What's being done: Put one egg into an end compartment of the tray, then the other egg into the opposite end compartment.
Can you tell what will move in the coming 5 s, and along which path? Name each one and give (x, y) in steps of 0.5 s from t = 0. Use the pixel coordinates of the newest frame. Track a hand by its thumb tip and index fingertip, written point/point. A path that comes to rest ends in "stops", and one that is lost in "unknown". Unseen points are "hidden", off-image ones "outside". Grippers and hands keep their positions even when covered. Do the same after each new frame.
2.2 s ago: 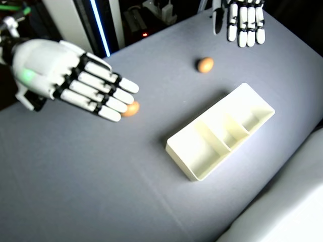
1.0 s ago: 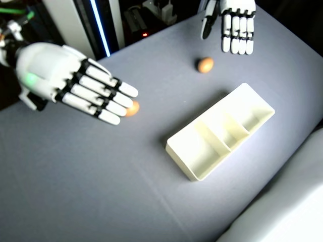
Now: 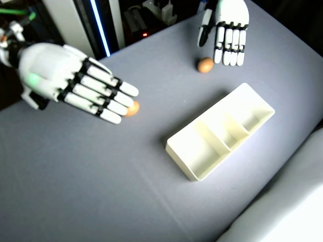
brown egg: (205, 65) (205, 65) (205, 65) (205, 65) (205, 63) (210, 56) (223, 53) (237, 58) (246, 75) (246, 100) (243, 122)
right robot hand: (200, 45)/(217, 62) (199, 50)/(214, 69) (198, 55)/(212, 76) (197, 61)/(208, 82) (199, 60)/(206, 75) (205, 53)/(209, 68) (218, 50)/(224, 66) (231, 56)/(240, 72) (239, 73)/(249, 88) (240, 86)/(254, 104) (236, 90)/(258, 113)

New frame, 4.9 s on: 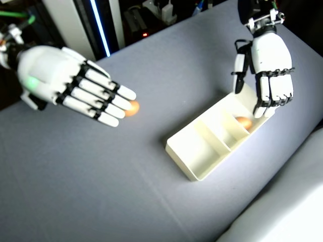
brown egg: (242, 124) (243, 115) (243, 114) (247, 118) (249, 121) stops
brown egg: (130, 108) (130, 108) (130, 108) (130, 108) (129, 105) hidden hidden hidden hidden hidden (208, 153)
left robot hand: (108, 79)/(134, 97) (110, 77)/(136, 95) (112, 80)/(140, 100) (118, 90)/(146, 108) (121, 99)/(141, 112) (128, 99)/(143, 107) (143, 96)/(159, 103) (161, 95)/(178, 103) (180, 110)/(197, 119) (199, 128)/(217, 140) (205, 122)/(237, 129)
right robot hand: (237, 92)/(257, 116) (231, 80)/(260, 100) (221, 63)/(253, 72) (214, 49)/(243, 48) (215, 47)/(238, 43) (214, 46)/(235, 44) (211, 45)/(233, 48) (210, 44)/(232, 53) (210, 44)/(233, 57) (211, 46)/(234, 60) (212, 47)/(234, 60)

